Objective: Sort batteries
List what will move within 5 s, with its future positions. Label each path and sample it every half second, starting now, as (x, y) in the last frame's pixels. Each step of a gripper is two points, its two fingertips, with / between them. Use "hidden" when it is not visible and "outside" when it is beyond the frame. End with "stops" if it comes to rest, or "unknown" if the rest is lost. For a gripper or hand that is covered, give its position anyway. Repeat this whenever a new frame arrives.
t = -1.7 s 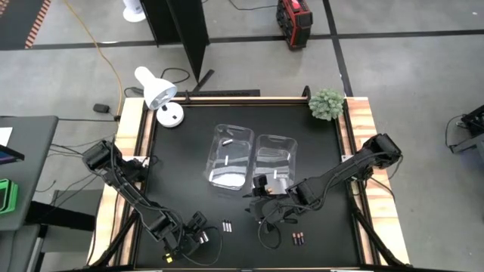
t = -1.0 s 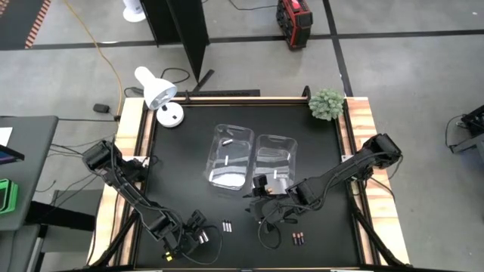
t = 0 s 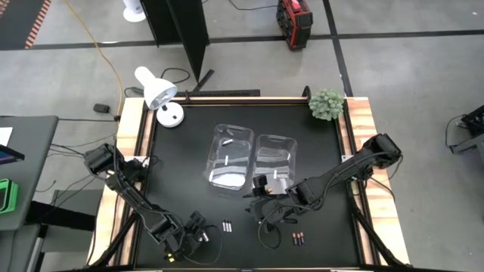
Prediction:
white battery: (200, 239) hidden (195, 234) (189, 230) hidden hidden hidden hidden hidden hidden (225, 136)
left gripper: (203, 238)/(198, 240) (202, 237)/(198, 240) (197, 233)/(192, 236) (191, 228)/(187, 232) (219, 159)/(217, 162) (225, 141)/(222, 145) (226, 138)/(225, 144) (226, 136)/(224, 145) (221, 158)/(218, 168) (214, 198)/(208, 206) (209, 232)/(200, 237)

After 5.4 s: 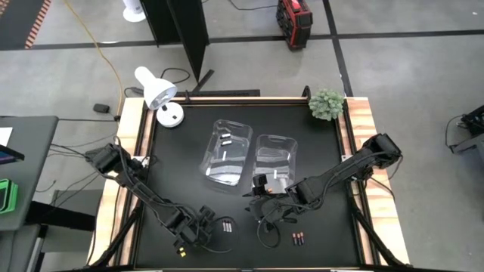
left gripper: (209, 234)/(200, 238) (207, 235)/(202, 237) (213, 204)/(209, 207) (219, 174)/(216, 177) (221, 141)/(219, 145) (223, 142)/(221, 147) (225, 146)/(223, 150) (225, 146)/(224, 154) (225, 143)/(222, 152) (223, 144)/(220, 155) (219, 150)/(216, 162)

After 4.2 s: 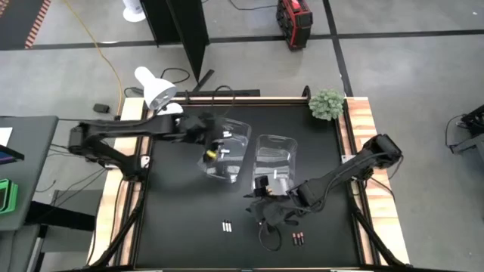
white battery: (225, 133) (225, 133) (224, 133) (224, 134) hidden (214, 145) hidden hidden (213, 146) stops
clear plastic container: (225, 150) (225, 151) (225, 151) (225, 151) (224, 155) (220, 160) stops
left gripper: (225, 141)/(222, 151) (221, 147)/(218, 158) (218, 152)/(215, 164) (214, 157)/(212, 171) (220, 165)/(218, 180) (231, 169)/(229, 183) (240, 173)/(237, 181) (225, 168)/(223, 177) (210, 178)/(209, 187) (204, 186)/(203, 195) (194, 193)/(194, 202)
right gripper: (244, 196)/(246, 210) (246, 198)/(248, 211) (248, 199)/(249, 212) (250, 200)/(251, 213) (250, 199)/(250, 212) (250, 199)/(250, 212) (250, 199)/(250, 212) (263, 209)/(261, 221) (289, 222)/(285, 234) (303, 227)/(296, 238) (300, 230)/(293, 239)

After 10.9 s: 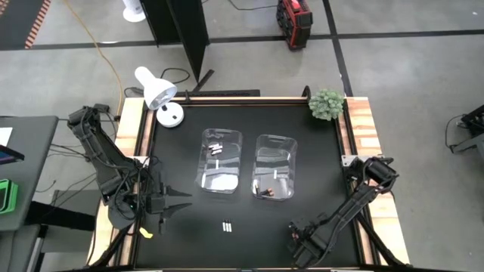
right gripper: (300, 233)/(296, 236) (293, 226)/(290, 229) (276, 207)/(273, 211) (269, 189)/(267, 193) (262, 172)/(260, 176) (260, 157)/(258, 161) (262, 155)/(261, 159) stops

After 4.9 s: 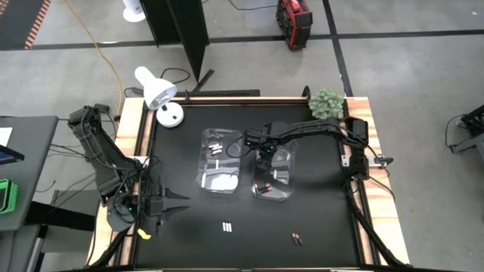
right gripper: (265, 153)/(262, 159) (265, 151)/(262, 160) (261, 153)/(258, 162) (276, 185)/(271, 193) (291, 217)/(284, 224) (299, 233)/(291, 239) (300, 236)/(292, 241) stops

